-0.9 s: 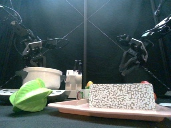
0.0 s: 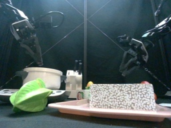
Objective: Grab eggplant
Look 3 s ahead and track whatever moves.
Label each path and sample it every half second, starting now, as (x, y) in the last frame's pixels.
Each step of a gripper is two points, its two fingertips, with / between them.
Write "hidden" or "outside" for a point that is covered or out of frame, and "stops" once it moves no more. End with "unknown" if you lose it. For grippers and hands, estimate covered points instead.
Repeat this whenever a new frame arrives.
white pot with gray handles: (42, 78) (42, 78) (42, 78) (40, 78) (38, 78) (38, 78) (41, 78)
robot's left gripper: (44, 61)/(41, 56) (47, 66)/(45, 62) (47, 69)/(45, 66) (49, 72)/(44, 70) (48, 77)/(41, 76) (49, 79)/(43, 78) (55, 77)/(52, 77)
robot's right gripper: (119, 66)/(123, 72) (119, 67)/(123, 73) (118, 68)/(122, 74) (118, 68)/(122, 73) (117, 69)/(121, 74) stops

